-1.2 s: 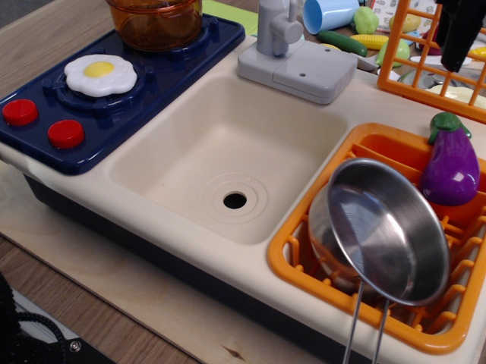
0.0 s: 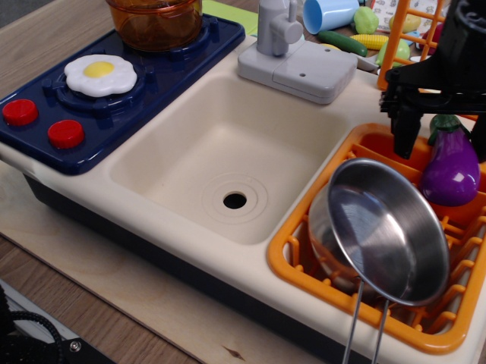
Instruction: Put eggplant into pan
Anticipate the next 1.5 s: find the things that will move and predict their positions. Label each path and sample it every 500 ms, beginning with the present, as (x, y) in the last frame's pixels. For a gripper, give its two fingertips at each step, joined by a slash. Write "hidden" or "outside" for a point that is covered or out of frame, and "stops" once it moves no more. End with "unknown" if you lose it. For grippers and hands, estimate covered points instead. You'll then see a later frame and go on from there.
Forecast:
purple toy eggplant: (450, 163) (454, 152) (455, 154) (414, 181)
black robot gripper: (402, 158)/(481, 161) (415, 149)/(480, 151) (425, 144)/(480, 151) (387, 168)/(446, 179)

